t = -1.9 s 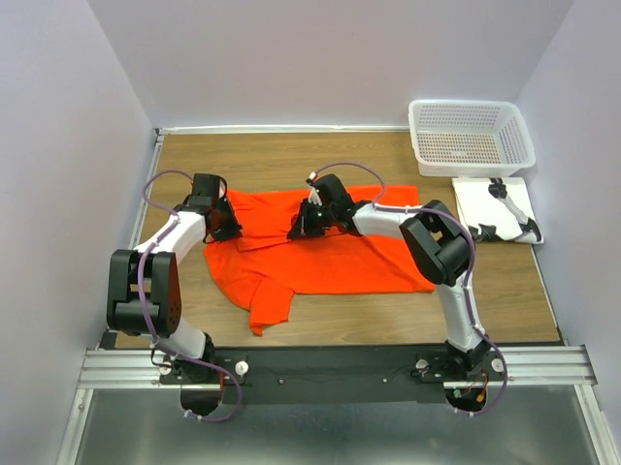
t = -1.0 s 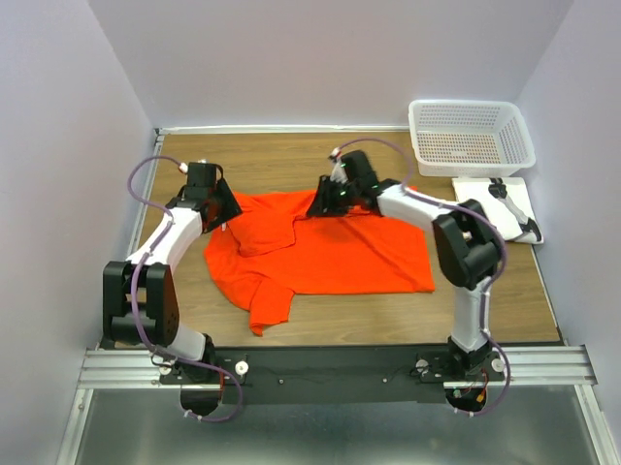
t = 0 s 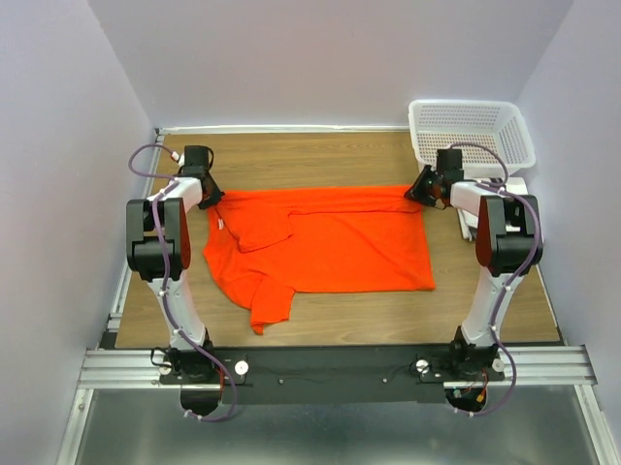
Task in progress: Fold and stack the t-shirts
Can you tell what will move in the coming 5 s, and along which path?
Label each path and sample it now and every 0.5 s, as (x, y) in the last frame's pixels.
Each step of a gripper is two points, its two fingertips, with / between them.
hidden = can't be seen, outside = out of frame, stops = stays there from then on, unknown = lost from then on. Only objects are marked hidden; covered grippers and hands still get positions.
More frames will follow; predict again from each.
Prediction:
robot's left gripper: (213, 203)/(213, 202) (204, 194)/(220, 185) (223, 240)/(244, 230) (232, 250)/(247, 243) (237, 249)/(248, 245) (246, 243)/(247, 243) (250, 245)/(250, 245) (250, 249)/(250, 249) (247, 252)/(249, 251) (222, 221)/(237, 213) (225, 205)/(231, 203)
robot's right gripper: (407, 196)/(410, 198) (403, 190)/(410, 194) (315, 214)/(322, 216) (290, 235)/(296, 237) (286, 231)/(291, 234) (287, 232)/(290, 234) (290, 233)/(290, 233) (291, 230)/(291, 230) (292, 227)/(292, 227) (314, 211)/(321, 212) (383, 184)/(390, 186)

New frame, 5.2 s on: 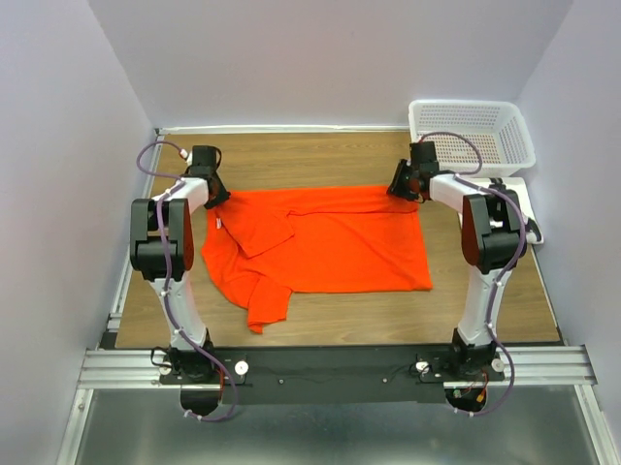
orange t-shirt: (310, 246) (303, 227) stops
robot's left gripper: (216, 203)/(221, 200) (209, 189)/(214, 186) (193, 184)/(210, 175) (196, 254)/(212, 244) (203, 269)/(216, 261) (210, 267)/(213, 265) (212, 266)/(212, 266) (213, 266)/(213, 266) (213, 268)/(213, 268) (212, 268)/(212, 268) (213, 249)/(213, 249)
robot's right gripper: (389, 192)/(396, 195) (385, 174)/(393, 176) (385, 169)/(396, 172) (386, 217)/(397, 219) (390, 234)/(402, 236) (392, 236)/(405, 238) (409, 247)/(424, 252) (413, 258)/(424, 264) (420, 262)/(421, 262) (422, 265)/(422, 265) (423, 238)/(423, 238)

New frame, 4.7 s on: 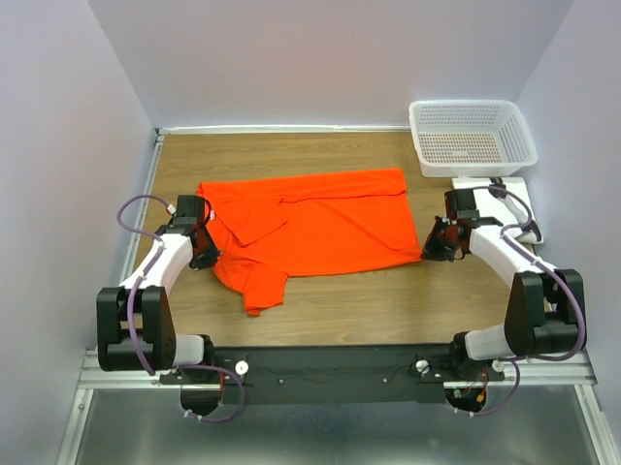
orange t-shirt: (302, 229) (299, 221) (298, 217) (298, 213) (298, 212) (298, 210) (298, 210) (298, 210) (298, 210) (301, 208) (305, 206)
robot's left gripper: (212, 263)/(212, 263) (212, 243)/(212, 243) (210, 237)/(210, 237) (209, 225)/(209, 225) (210, 222)/(210, 222) (209, 219)/(209, 219) (203, 219)/(209, 216) (203, 218)/(223, 210) (243, 264)/(258, 261) (250, 262)/(250, 262) (244, 199)/(244, 199)
robot's right gripper: (424, 256)/(424, 256) (422, 232)/(422, 232) (420, 216)/(420, 216) (420, 211)/(420, 211) (420, 209)/(420, 209) (419, 203)/(419, 203) (415, 207)/(417, 208) (411, 192)/(429, 199) (401, 223)/(420, 229) stops

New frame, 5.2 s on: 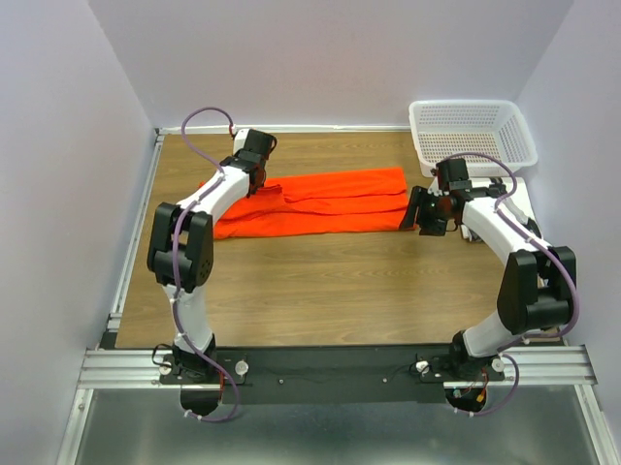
orange t-shirt: (307, 204) (307, 204) (307, 204) (305, 204) (305, 204) (305, 204) (307, 215) (313, 237) stops
robot's left gripper: (240, 186)/(240, 186) (237, 171)/(246, 170) (200, 185)/(222, 176) (188, 259)/(207, 241) (196, 245)/(209, 229) (199, 239)/(204, 232) (197, 237)/(197, 237) (196, 268)/(199, 263) (174, 247)/(185, 235) (218, 235)/(225, 231) (224, 238)/(229, 236)
robot's right gripper: (401, 226)/(419, 232) (401, 226)/(419, 232) (399, 214)/(414, 222) (402, 217)/(416, 234) (402, 216)/(413, 233) (403, 216)/(410, 227) (419, 229)/(419, 229) (430, 256)/(432, 259) (416, 213)/(428, 220) (314, 210)/(322, 211) (287, 216)/(294, 217)

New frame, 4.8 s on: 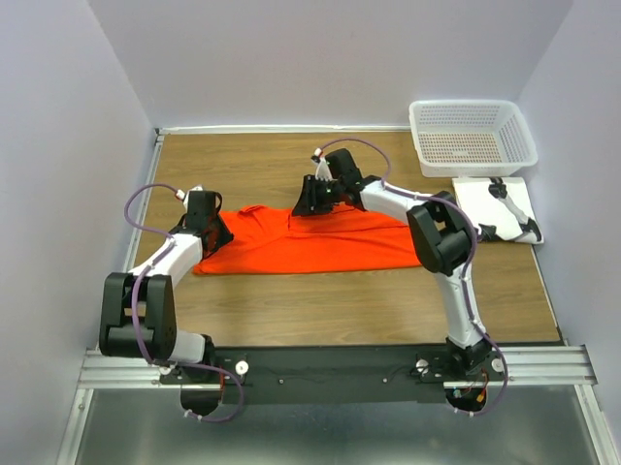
robot's left gripper: (222, 239)/(228, 236) (224, 236)/(228, 234) (222, 236)/(226, 234) (213, 237)/(226, 230) (217, 194)/(235, 189) (237, 192)/(250, 191) (244, 194)/(249, 194) (247, 194)/(247, 194) (241, 180)/(241, 180) (236, 194)/(236, 194) (232, 210)/(232, 210)
robot's right gripper: (292, 214)/(300, 215) (283, 215)/(288, 216) (284, 216)/(284, 216) (287, 214)/(287, 214) (286, 215)/(286, 215) (285, 215)/(285, 215) (284, 215)/(284, 215) (284, 215)/(284, 215) (284, 210)/(284, 210) (280, 213)/(280, 213) (283, 224)/(283, 224)

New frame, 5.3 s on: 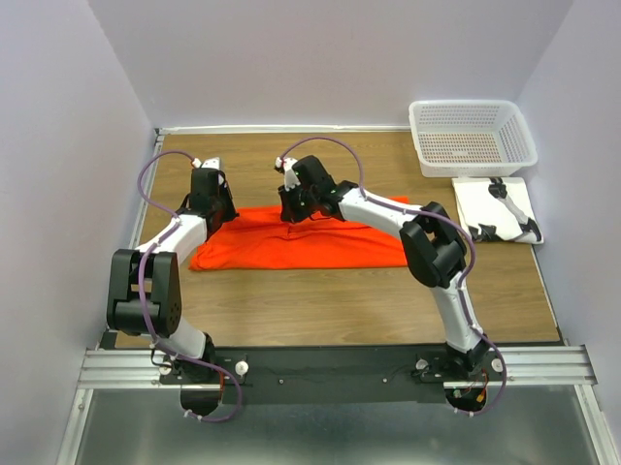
orange t-shirt: (310, 236) (310, 236) (310, 236) (311, 236) (314, 239) (321, 251) (326, 255) (324, 253) (336, 235) (347, 222) (348, 218)
robot's left gripper: (232, 210)/(232, 210) (229, 211)/(229, 211) (226, 226)/(230, 225) (212, 236)/(227, 228) (214, 254)/(225, 246) (230, 200)/(244, 193) (215, 155)/(240, 147) (200, 212)/(228, 203) (208, 217)/(235, 208) (222, 218)/(248, 211) (258, 230)/(282, 228)
robot's right gripper: (282, 219)/(282, 219) (279, 231)/(280, 231) (276, 242)/(282, 238) (298, 248)/(307, 243) (358, 250)/(369, 249) (348, 302)/(359, 300) (313, 226)/(322, 224) (274, 210)/(280, 209) (289, 188)/(295, 189) (324, 164)/(333, 167) (347, 187)/(357, 188)

